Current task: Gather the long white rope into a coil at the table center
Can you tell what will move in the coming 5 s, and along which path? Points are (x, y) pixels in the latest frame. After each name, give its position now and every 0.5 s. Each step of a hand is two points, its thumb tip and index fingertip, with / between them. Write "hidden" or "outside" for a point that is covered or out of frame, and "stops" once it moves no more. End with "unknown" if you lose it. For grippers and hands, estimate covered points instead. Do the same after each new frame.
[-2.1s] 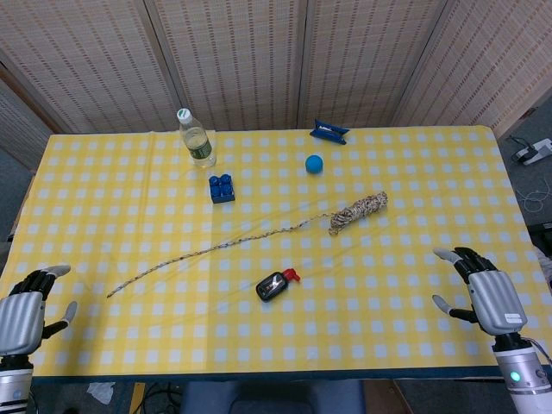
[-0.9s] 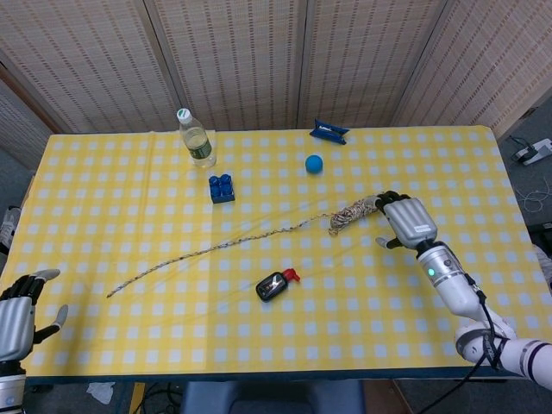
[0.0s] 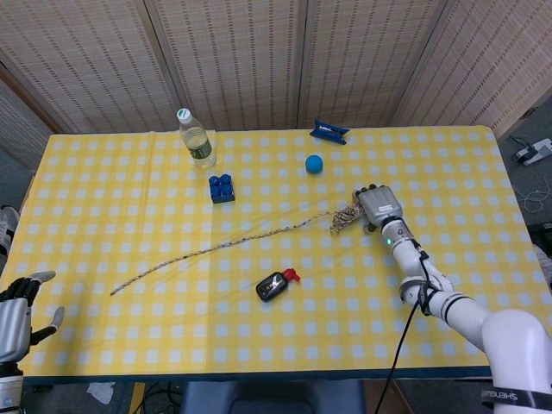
speckled white rope: (299, 226) (308, 237) (307, 238) (302, 240) (297, 238) (296, 237) (296, 238) (298, 239) stops
left robot hand: (62, 307)/(55, 273) (67, 304)/(59, 272) (66, 304)/(59, 271) (67, 295)/(62, 263) (82, 275)/(83, 249) (111, 271)/(112, 256) (132, 277)/(135, 265) (143, 280)/(147, 269) (149, 280)/(151, 270) stops
right robot hand: (365, 227)/(354, 197) (374, 230)/(363, 204) (375, 235)/(365, 214) (366, 238)/(358, 219) (355, 236)/(349, 215) (354, 236)/(348, 213) (354, 237)/(348, 215) (356, 239)/(350, 216) (358, 240)/(352, 217) stops

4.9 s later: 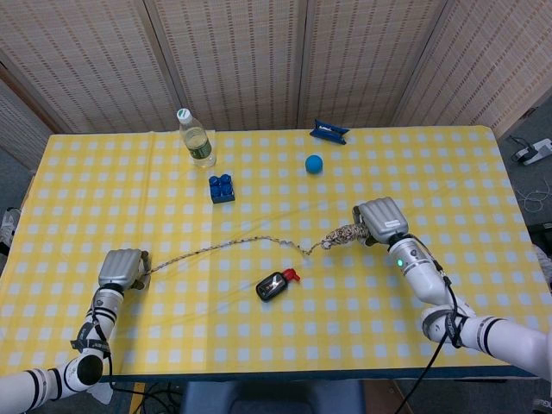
speckled white rope: (302, 241) (303, 241) (301, 240) (298, 238) (285, 235) (256, 227) (234, 230) (225, 244) (238, 239) (252, 215) (257, 199)
left robot hand: (148, 277)/(148, 270) (149, 276)/(150, 270) (145, 273)/(146, 267) (143, 263)/(141, 259) (151, 242)/(148, 239) (187, 231)/(183, 228) (213, 214)/(209, 210) (213, 197)/(210, 193) (192, 193)/(188, 190) (164, 207)/(160, 204) (145, 218)/(141, 215)
right robot hand: (361, 241)/(354, 218) (362, 241)/(356, 219) (361, 241)/(354, 218) (357, 239)/(352, 216) (332, 235)/(327, 213) (283, 226)/(280, 203) (249, 229)/(245, 205) (238, 247)/(230, 223) (247, 246)/(238, 219) (265, 224)/(260, 194) (278, 209)/(274, 178)

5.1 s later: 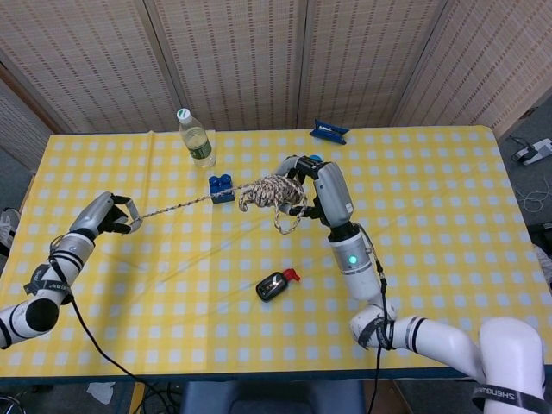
speckled white rope: (258, 196) (267, 185) (264, 190) (238, 204) (233, 202) (220, 212) (211, 227) (219, 233) (227, 229) (241, 212) (247, 199)
left robot hand: (141, 220)/(138, 216) (133, 228)/(129, 225) (130, 223)/(126, 220) (167, 220)/(163, 216) (206, 223)/(202, 218) (229, 223)/(224, 215) (230, 202)/(224, 197) (199, 182)/(194, 179) (159, 188)/(154, 185) (148, 205)/(144, 202) (142, 217)/(138, 214)
right robot hand: (280, 206)/(277, 176) (294, 194)/(290, 166) (291, 196)/(287, 169) (256, 209)/(254, 184) (242, 206)/(241, 182) (228, 218)/(226, 191) (224, 234)/(217, 208) (227, 245)/(218, 221) (240, 244)/(229, 215) (253, 227)/(244, 198) (264, 212)/(260, 181)

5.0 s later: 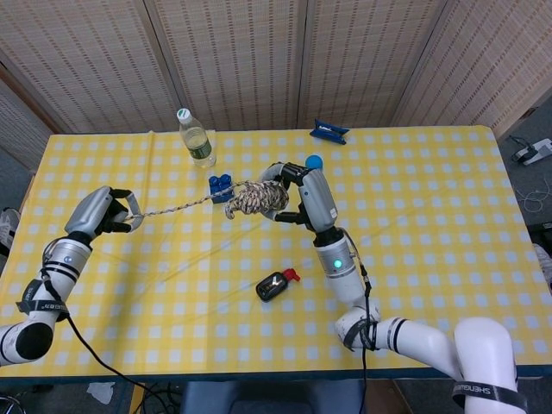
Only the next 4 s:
speckled white rope: (247, 199) (241, 196) (226, 195) (221, 205) (213, 222) (220, 223) (225, 215) (234, 214) (252, 211)
left robot hand: (142, 217)/(138, 214) (149, 210)/(145, 206) (185, 220)/(181, 215) (216, 216)/(211, 211) (217, 195)/(212, 190) (180, 183)/(176, 180) (163, 204)/(160, 200) (151, 222)/(147, 210) (113, 222)/(107, 178)
right robot hand: (264, 212)/(260, 181) (257, 207)/(255, 179) (241, 203)/(241, 177) (228, 215)/(226, 189) (223, 232)/(217, 207) (230, 236)/(223, 210) (235, 229)/(228, 202) (243, 225)/(236, 198) (260, 223)/(254, 195)

